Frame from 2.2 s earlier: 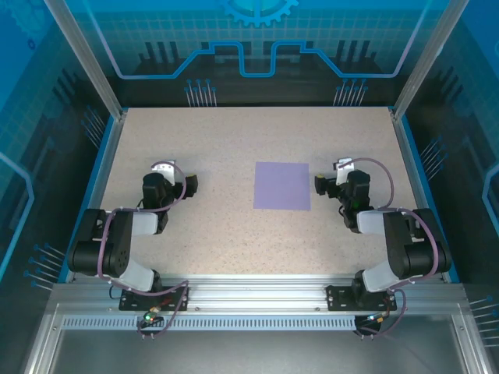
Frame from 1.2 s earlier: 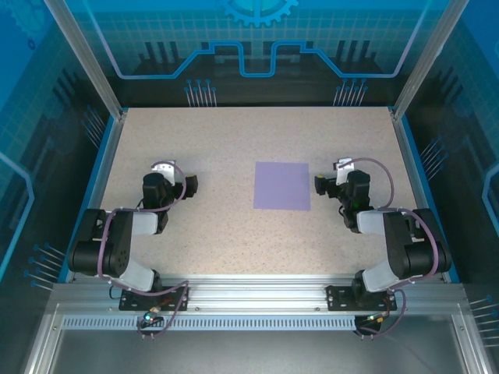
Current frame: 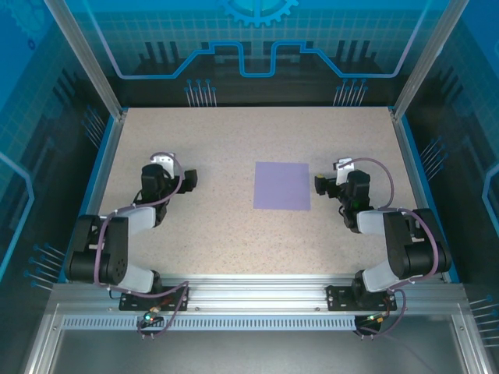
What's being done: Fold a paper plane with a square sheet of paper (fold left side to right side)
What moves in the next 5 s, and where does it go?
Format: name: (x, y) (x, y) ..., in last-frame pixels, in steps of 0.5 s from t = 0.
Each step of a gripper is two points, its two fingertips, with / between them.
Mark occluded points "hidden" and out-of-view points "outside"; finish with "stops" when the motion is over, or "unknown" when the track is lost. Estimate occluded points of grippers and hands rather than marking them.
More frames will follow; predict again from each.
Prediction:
purple square paper sheet: (282, 185) (282, 185) (282, 185) (281, 187) (276, 199) (268, 213) (268, 214) (268, 214) (270, 213) (269, 212) (268, 209)
robot's left gripper: (166, 170)/(191, 171) (162, 163)/(187, 157) (186, 184)/(205, 174) (185, 190)/(204, 179) (184, 191)/(203, 181) (184, 192)/(204, 181) (214, 210)/(229, 203) (239, 225)/(251, 220) (243, 228)/(254, 224) (244, 228)/(254, 224) (237, 210)/(250, 205)
robot's right gripper: (321, 176)/(346, 172) (319, 151)/(347, 148) (272, 180)/(297, 176) (267, 187)/(292, 185) (260, 203)/(286, 200) (252, 217)/(278, 213) (266, 200)/(292, 198) (272, 200)/(297, 198) (271, 201)/(296, 198) (267, 211)/(284, 209) (272, 208)/(278, 207)

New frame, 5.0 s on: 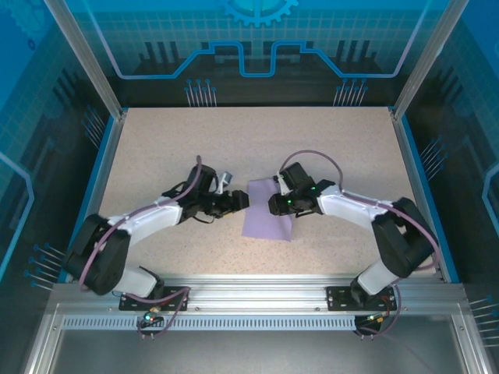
purple square paper sheet: (268, 209) (283, 196) (272, 194) (270, 195) (270, 204) (264, 221) (261, 219) (265, 218) (269, 218) stops
robot's left gripper: (236, 210)/(250, 205) (228, 183)/(238, 184) (241, 182)/(246, 191) (247, 189)/(247, 189) (249, 199)/(250, 199) (242, 219)/(242, 219) (240, 216)/(240, 216) (244, 214)/(252, 211) (261, 214)/(271, 210) stops
robot's right gripper: (272, 207)/(278, 206) (278, 197)/(281, 194) (273, 202)/(274, 196) (279, 190)/(283, 183) (288, 195)/(307, 188) (289, 211)/(304, 211) (280, 216)/(283, 217) (281, 218)/(284, 219) (281, 218)/(284, 218) (275, 209)/(284, 211) (271, 214)/(277, 216)

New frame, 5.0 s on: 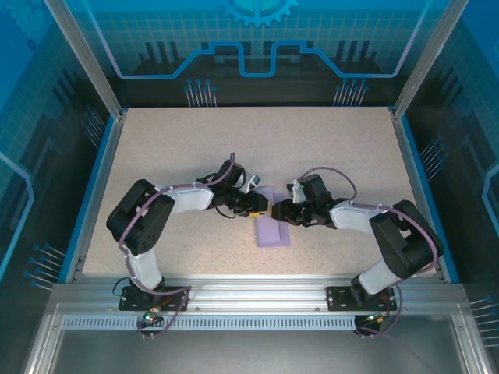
robot's right gripper: (271, 214)/(277, 216) (278, 217)/(278, 217) (285, 219)/(285, 219) (286, 219)/(287, 219) (295, 209)/(304, 211) (314, 210)/(327, 214) (315, 212)/(327, 216) stops

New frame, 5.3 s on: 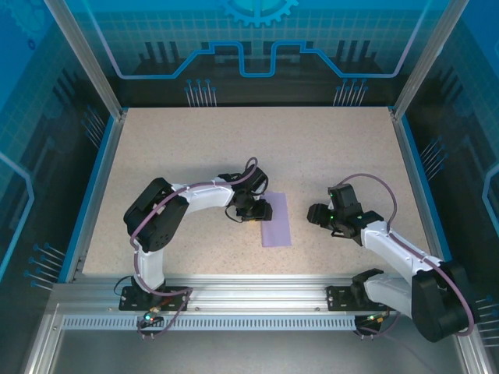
robot's left gripper: (256, 219)/(267, 219) (256, 219)/(266, 219) (256, 219)/(266, 219) (256, 219)/(266, 219) (256, 219)/(266, 219) (256, 219)/(266, 219) (256, 219)/(266, 219) (256, 219)/(267, 219) (248, 208)/(260, 208) (267, 217)/(272, 216) (262, 222)/(266, 222)
robot's right gripper: (312, 214)/(324, 218) (311, 214)/(324, 218) (311, 215)/(323, 219) (310, 214)/(322, 218) (304, 215)/(315, 219) (285, 216)/(292, 218) (281, 219)/(284, 220) stops

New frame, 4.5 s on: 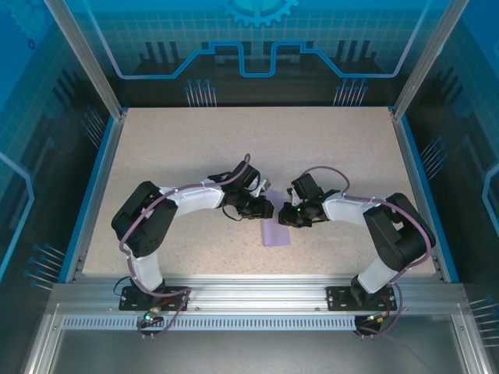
robot's left gripper: (267, 217)/(272, 217) (262, 222)/(266, 222) (254, 223)/(257, 223) (264, 216)/(267, 216) (268, 223)/(271, 223) (268, 223)/(271, 223) (268, 223)/(271, 223) (268, 223)/(271, 223) (268, 232)/(271, 232) (267, 241)/(270, 241) (262, 249)/(265, 249)
robot's right gripper: (281, 222)/(283, 222) (281, 222)/(283, 222) (281, 222)/(283, 223) (281, 222)/(283, 223) (281, 222)/(283, 223) (282, 219)/(284, 220) (276, 209)/(277, 209) stops

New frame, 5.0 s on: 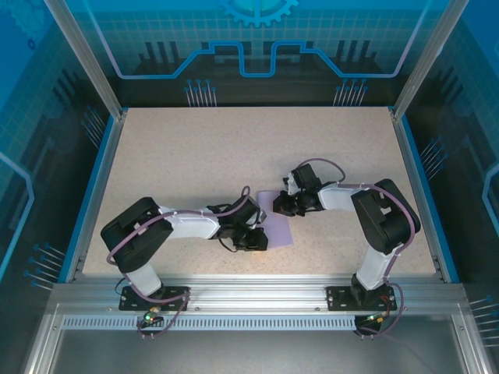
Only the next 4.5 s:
robot's left gripper: (263, 249)/(266, 249) (263, 226)/(266, 225) (267, 229)/(270, 229) (268, 230)/(271, 229) (268, 229)/(271, 229) (268, 230)/(271, 229) (270, 223)/(272, 222) (270, 220)/(270, 220) (267, 220)/(268, 220) (259, 210)/(259, 210)
robot's right gripper: (274, 210)/(275, 211) (274, 210)/(275, 211) (274, 210)/(275, 211) (277, 203)/(281, 204) (285, 224)/(286, 224) (282, 233)/(283, 233) stops

